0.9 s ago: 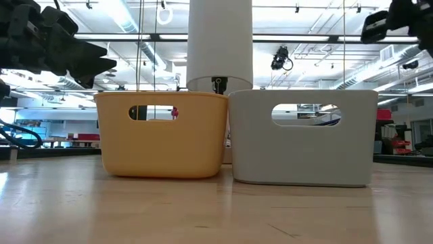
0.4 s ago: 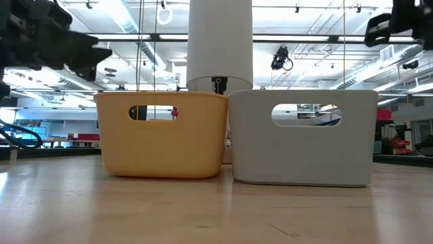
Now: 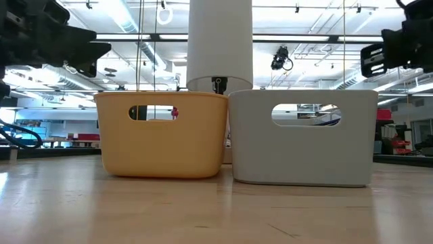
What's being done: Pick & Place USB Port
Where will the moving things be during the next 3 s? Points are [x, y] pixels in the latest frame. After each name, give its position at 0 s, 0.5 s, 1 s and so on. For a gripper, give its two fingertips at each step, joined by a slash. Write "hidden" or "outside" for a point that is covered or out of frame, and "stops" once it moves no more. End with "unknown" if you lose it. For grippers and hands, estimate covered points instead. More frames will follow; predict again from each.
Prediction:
robot's left gripper: [109, 47]/[95, 37] [115, 63]/[105, 55] [115, 65]/[106, 59] [116, 60]/[107, 53] stops
robot's right gripper: [405, 27]/[386, 36] [344, 87]/[338, 91] [348, 95]/[341, 99] stops

